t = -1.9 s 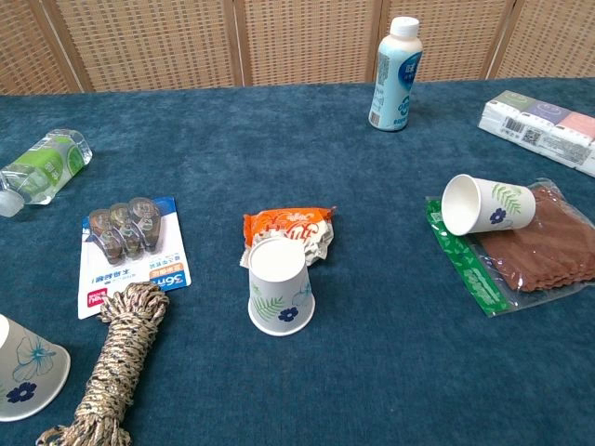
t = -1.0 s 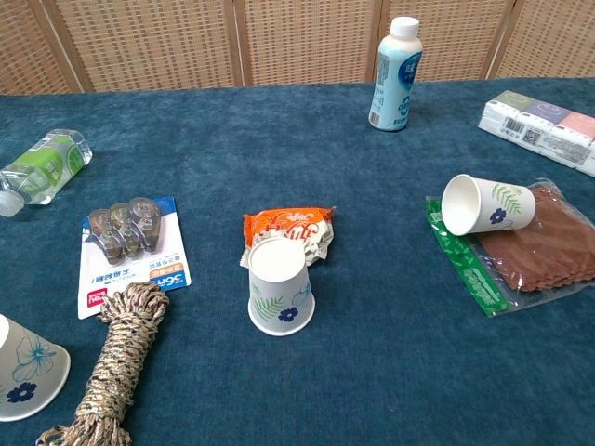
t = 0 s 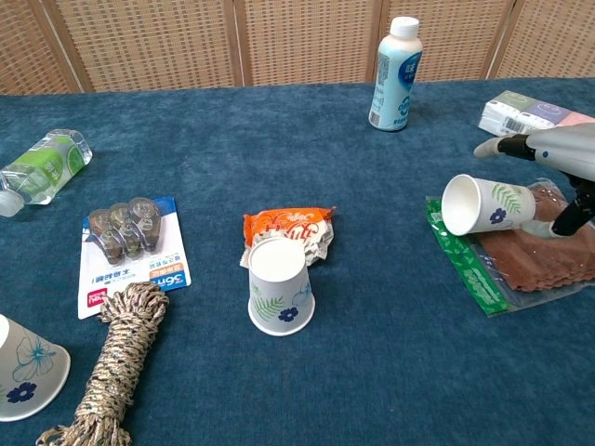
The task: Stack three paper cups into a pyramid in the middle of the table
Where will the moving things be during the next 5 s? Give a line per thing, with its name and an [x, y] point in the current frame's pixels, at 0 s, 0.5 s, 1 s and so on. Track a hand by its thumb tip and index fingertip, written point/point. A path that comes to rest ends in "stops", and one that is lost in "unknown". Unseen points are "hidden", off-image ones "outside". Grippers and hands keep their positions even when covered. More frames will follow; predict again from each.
white floral paper cup: [487, 205] [487, 205] [487, 205] [487, 205] [487, 205] [489, 201] [508, 182] [544, 164] [566, 152] [579, 152] [589, 164]
right robot hand: [522, 226]/[476, 153] [529, 232]/[486, 163] [530, 238]/[490, 171] [534, 237]/[498, 180] [525, 233]/[499, 184] [523, 227]/[504, 182] [545, 206]/[523, 159] [581, 185]/[556, 136] [593, 172]/[576, 121] [593, 171]/[589, 118] [593, 181]/[593, 130]

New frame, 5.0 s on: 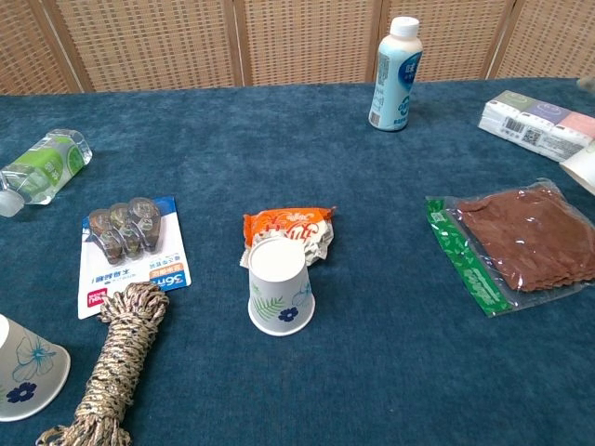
white floral paper cup: [589, 164] [591, 186] [589, 197] [589, 197] [589, 197] [589, 197] [589, 197] [589, 197] [589, 198] stops
right robot hand: [593, 181]/[593, 130] [593, 200]/[593, 144] [593, 209]/[580, 133] outside outside outside [593, 201]/[558, 126] [593, 206]/[563, 132] [593, 212]/[568, 147] [593, 213]/[574, 178] [593, 211]/[569, 177]

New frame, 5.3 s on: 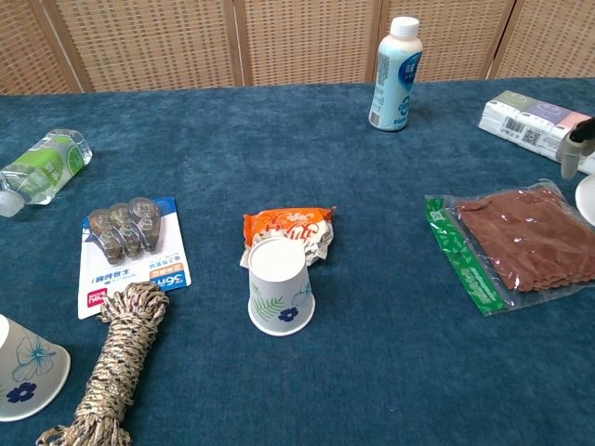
white floral paper cup: [592, 198] [579, 208] [538, 224] [474, 250] [431, 268] [397, 270] stops
left robot hand: outside outside outside outside outside outside outside outside outside [51, 254]/[150, 155] [114, 274]/[202, 183]
right robot hand: [593, 209]/[567, 177] [574, 219]/[528, 194] [518, 235]/[470, 216] [450, 265]/[403, 246] [417, 281]/[364, 255] [416, 269]/[343, 227] [440, 256]/[361, 207] [463, 205]/[386, 154] [486, 116]/[421, 48] [531, 74]/[492, 6] [570, 61]/[550, 0]

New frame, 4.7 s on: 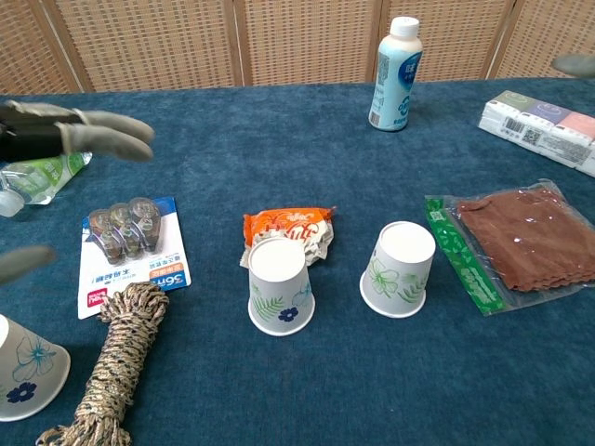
white floral paper cup: [281, 286] [281, 286] [281, 286] [281, 286] [281, 286] [276, 291] [273, 289] [290, 275] [313, 269] [323, 275] [330, 272]
left robot hand: [51, 254]/[150, 155] [168, 293]/[247, 208] [248, 312]/[314, 237] [259, 312]/[328, 243] [271, 310]/[327, 263] [281, 306]/[310, 286] [288, 295]/[301, 291] [309, 277]/[318, 276] [335, 271]/[343, 271] [343, 278]/[356, 273] [344, 276]/[365, 269]
right robot hand: [554, 63]/[530, 0] [584, 59]/[567, 0] outside outside outside outside outside outside outside outside outside

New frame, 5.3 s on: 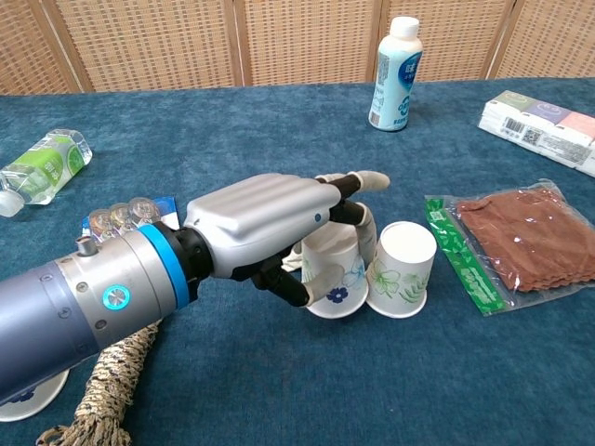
white floral paper cup: [334, 268] [335, 267] [339, 260] [336, 266] [332, 282] stops
left robot hand: [341, 270]/[368, 263] [339, 277]/[373, 260] [340, 281]/[384, 248] [338, 284]/[390, 231] [329, 264]/[391, 189] [223, 222]/[307, 141] [98, 244]/[185, 153] [0, 307]/[71, 199] [0, 362]/[2, 263] [0, 376]/[10, 303] [0, 375]/[18, 318]
right robot hand: outside outside outside outside outside [593, 84]/[589, 10] [593, 84]/[579, 12] [593, 85]/[564, 14] [593, 96]/[549, 24] [593, 98]/[549, 26] [593, 101]/[550, 29]

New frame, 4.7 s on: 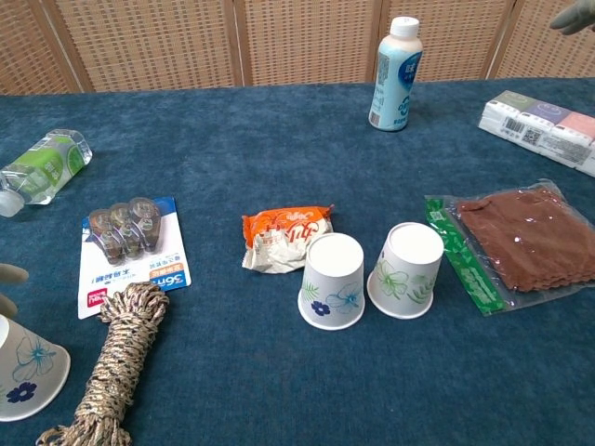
white floral paper cup: [17, 368] [17, 368] [19, 366] [23, 333] [26, 253] [133, 198] [254, 186] [339, 207] [366, 209] [375, 214] [375, 216]
left robot hand: [0, 376]/[14, 314] [0, 373]/[21, 321] [0, 364]/[24, 322] [0, 335]/[26, 291] [0, 258]/[24, 203] [85, 204]/[139, 147] [204, 188]/[261, 133] [298, 203]/[349, 155] [329, 205]/[377, 156] [337, 206]/[387, 159] [321, 188]/[381, 128]
right robot hand: [593, 98]/[551, 26] [593, 103]/[549, 30] [593, 97]/[554, 23] [593, 86]/[558, 12] outside outside outside outside outside outside outside

